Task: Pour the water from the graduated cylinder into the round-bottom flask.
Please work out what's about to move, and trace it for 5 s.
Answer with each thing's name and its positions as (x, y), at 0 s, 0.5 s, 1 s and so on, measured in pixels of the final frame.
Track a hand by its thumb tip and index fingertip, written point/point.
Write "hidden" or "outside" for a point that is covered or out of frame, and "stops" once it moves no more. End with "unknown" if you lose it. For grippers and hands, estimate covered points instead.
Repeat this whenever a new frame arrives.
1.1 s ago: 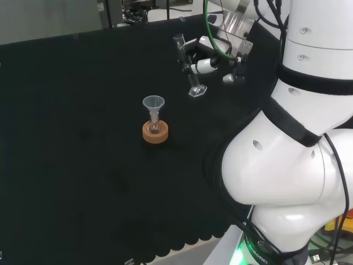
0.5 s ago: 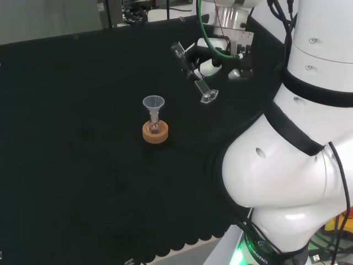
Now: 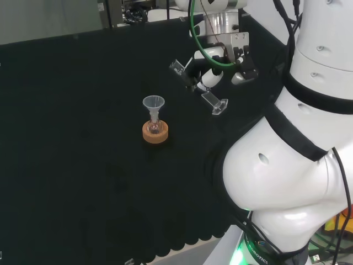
clear glass graduated cylinder: (198, 87) (195, 93) (192, 100) (192, 102) (192, 103) (191, 102) (191, 102) (193, 102) (194, 101) stops
white and black robot hand: (194, 89)/(189, 83) (192, 96)/(186, 91) (189, 102)/(183, 98) (190, 105)/(183, 101) (191, 106)/(184, 101) (190, 106)/(183, 101) (190, 106)/(183, 101) (191, 106)/(184, 101) (192, 106)/(185, 101) stops

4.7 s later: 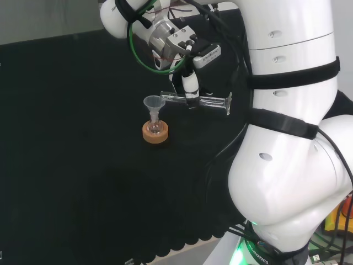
clear glass graduated cylinder: (196, 100) (195, 99) (193, 98) (192, 97) (191, 96) (189, 96) (188, 95) (186, 94) (187, 87) (192, 81) (196, 78)
white and black robot hand: (194, 105)/(187, 99) (192, 104)/(186, 98) (191, 103)/(184, 97) (190, 102)/(183, 97) (189, 102)/(182, 96) (188, 101)/(181, 96) (186, 101)/(179, 95) (184, 99)/(178, 93) (186, 91)/(179, 87) (190, 85)/(184, 81) (195, 82)/(188, 77)

